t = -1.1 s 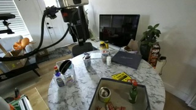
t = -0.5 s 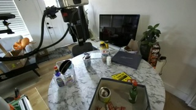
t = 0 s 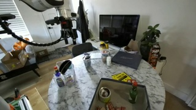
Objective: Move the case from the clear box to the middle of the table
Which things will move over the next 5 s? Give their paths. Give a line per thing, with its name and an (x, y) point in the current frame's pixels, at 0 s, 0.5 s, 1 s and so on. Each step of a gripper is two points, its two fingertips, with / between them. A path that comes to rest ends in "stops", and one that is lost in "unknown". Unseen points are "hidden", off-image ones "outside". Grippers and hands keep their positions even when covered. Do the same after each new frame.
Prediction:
gripper: (75, 44)/(68, 44) (74, 46)/(67, 45) (73, 60)/(68, 55) (73, 63)/(69, 58) (70, 67)/(65, 61) (66, 65)/(61, 60) (67, 66)/(63, 62) (66, 64)/(62, 61) (68, 66)/(65, 63) (69, 67)/(67, 65) (69, 66)/(68, 66)

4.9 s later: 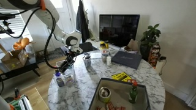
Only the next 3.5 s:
black oval case: (65, 66) (63, 65) (65, 57) (67, 51) (77, 55) (84, 62) (88, 68) (90, 72)
gripper: (69, 66)/(69, 66) (67, 65)/(67, 65) (66, 56)/(66, 55) (70, 54)/(70, 53) (80, 61)/(80, 60) (88, 68)/(88, 67) (86, 70)/(86, 69) (92, 75)/(93, 70)

